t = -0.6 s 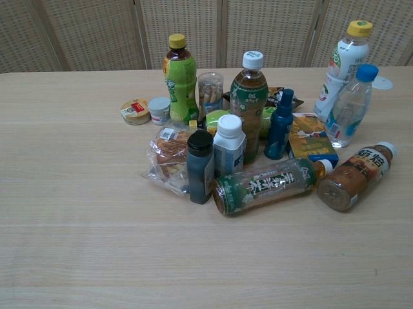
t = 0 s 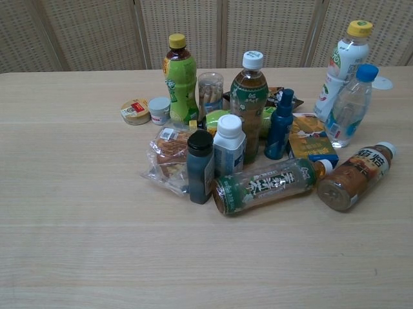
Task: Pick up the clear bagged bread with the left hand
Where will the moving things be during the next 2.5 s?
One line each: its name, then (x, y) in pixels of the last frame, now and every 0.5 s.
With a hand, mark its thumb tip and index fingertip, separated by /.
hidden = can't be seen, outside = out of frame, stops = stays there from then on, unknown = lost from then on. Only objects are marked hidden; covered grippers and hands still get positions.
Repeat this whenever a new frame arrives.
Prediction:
clear bagged bread: (172, 158) (172, 158) (172, 158) (172, 159) (171, 163) (120, 89)
five-fingered robot hand: outside outside (104, 153)/(145, 99) (151, 177)/(190, 127) (170, 174)/(185, 140) (116, 102)/(132, 60)

